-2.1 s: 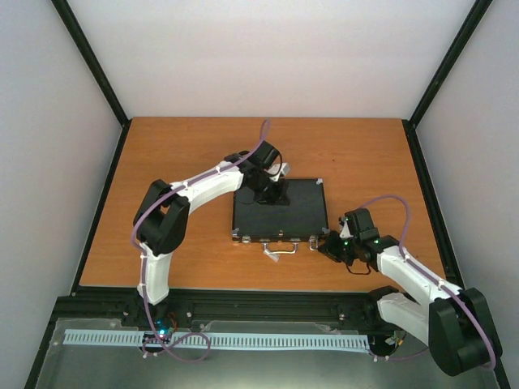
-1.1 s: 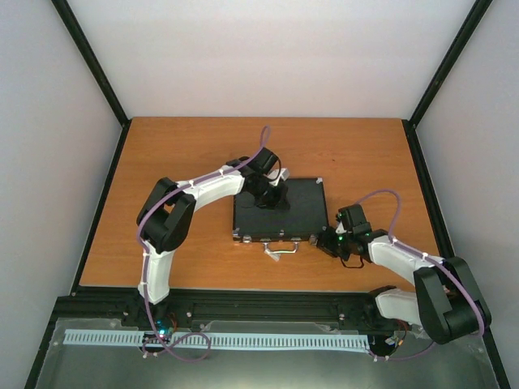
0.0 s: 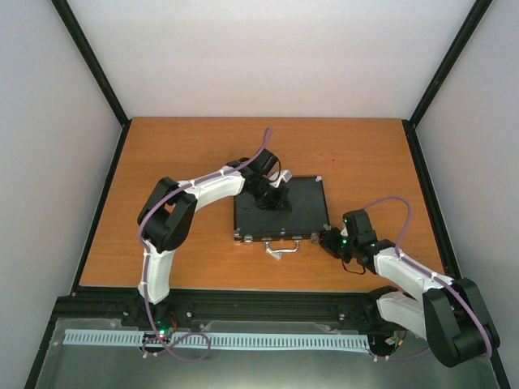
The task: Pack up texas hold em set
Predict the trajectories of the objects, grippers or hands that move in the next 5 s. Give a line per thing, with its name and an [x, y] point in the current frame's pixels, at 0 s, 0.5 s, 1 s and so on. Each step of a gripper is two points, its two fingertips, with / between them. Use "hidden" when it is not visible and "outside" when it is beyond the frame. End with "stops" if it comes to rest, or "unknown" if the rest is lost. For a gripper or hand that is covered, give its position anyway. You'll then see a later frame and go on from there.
robot's right gripper: [321, 242]/[321, 243] [319, 242]/[319, 243] [319, 242]/[319, 242] [317, 244]/[318, 244] [317, 240]/[317, 241] [319, 238]/[319, 238] [314, 243]/[314, 243] [311, 239]/[311, 239] [319, 235]/[320, 235] [322, 239]/[322, 239] [320, 232]/[320, 232]

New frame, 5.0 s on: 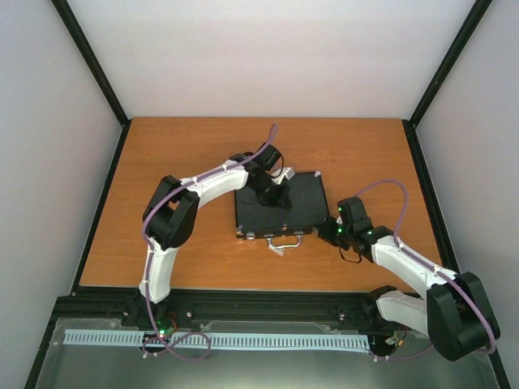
robot's left gripper: [289, 207]/[290, 207] [255, 163]/[259, 162] [245, 175]/[248, 173] [247, 175]/[249, 174] [247, 175]/[249, 175] [248, 176]/[249, 175] [248, 176]/[250, 176] [248, 180]/[250, 180] [249, 180]/[250, 180] [247, 185]/[249, 185] [245, 183]/[247, 182]
robot's right gripper: [320, 231]/[320, 231] [300, 218]/[300, 218] [261, 209]/[261, 209] [243, 225]/[243, 225] [245, 238]/[245, 238] [251, 245]/[251, 245] [257, 245]/[257, 245] [274, 243]/[274, 243] [273, 250]/[273, 250] [263, 245]/[263, 245] [258, 243]/[258, 243]

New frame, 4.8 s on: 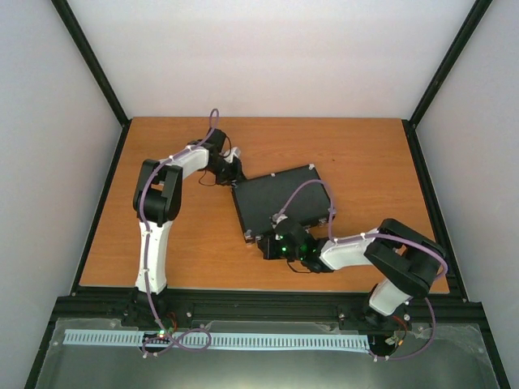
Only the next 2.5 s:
robot's left gripper: [246, 184]/[247, 183] [245, 183]/[247, 182] [244, 184]/[247, 182] [230, 151]/[252, 144] [212, 149]/[238, 144] [197, 171]/[225, 168]
robot's right gripper: [259, 244]/[259, 244] [262, 243]/[262, 243] [269, 239]/[270, 239] [263, 217]/[293, 214] [276, 196]/[309, 192] [288, 174]/[320, 172]

